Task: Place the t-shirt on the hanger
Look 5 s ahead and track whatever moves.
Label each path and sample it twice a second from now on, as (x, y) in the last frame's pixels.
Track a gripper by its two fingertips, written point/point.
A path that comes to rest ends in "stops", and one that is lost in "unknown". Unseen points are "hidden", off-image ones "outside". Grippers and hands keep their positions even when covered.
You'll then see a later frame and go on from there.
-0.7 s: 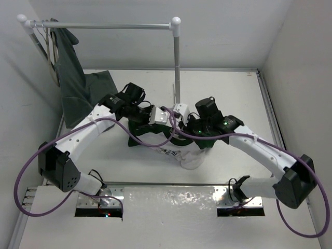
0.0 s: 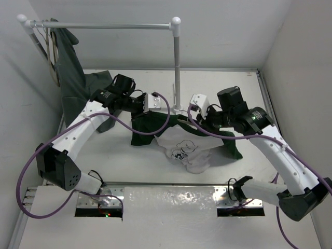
green and white t-shirt: (186, 140) (187, 139) (187, 139) (188, 138) (187, 136) (184, 136) (168, 112) (159, 94) (160, 86) (160, 86) (159, 90)
beige hanger: (190, 125) (193, 122) (193, 122) (194, 122) (197, 119) (187, 116) (166, 84) (156, 57) (156, 46) (158, 44) (158, 44)
robot's left gripper: (150, 113)/(151, 114) (146, 104)/(147, 114) (151, 111)/(153, 125) (150, 118)/(150, 119) (139, 114)/(141, 122) (141, 84)/(145, 95) (116, 72)/(126, 80) (106, 80)/(117, 86) (108, 84)/(119, 90) (108, 87)/(118, 93) (112, 91)/(122, 98)
robot's right gripper: (198, 128)/(199, 128) (203, 127)/(203, 127) (204, 128)/(204, 128) (205, 128)/(205, 128) (207, 126)/(207, 125) (197, 125)/(197, 125) (166, 81)/(167, 81) (160, 63)/(161, 62) (161, 49)/(162, 49) (163, 51)/(163, 51) (157, 65)/(180, 56)

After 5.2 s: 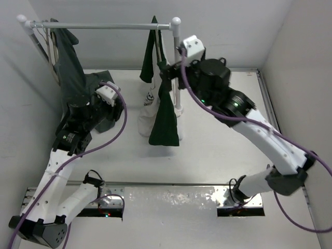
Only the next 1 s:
robot's left gripper: (115, 97)/(125, 103) (112, 130)/(120, 136) (110, 130)/(118, 136)
robot's right gripper: (163, 73)/(185, 61) (208, 139)/(227, 133) (222, 145)/(241, 147)

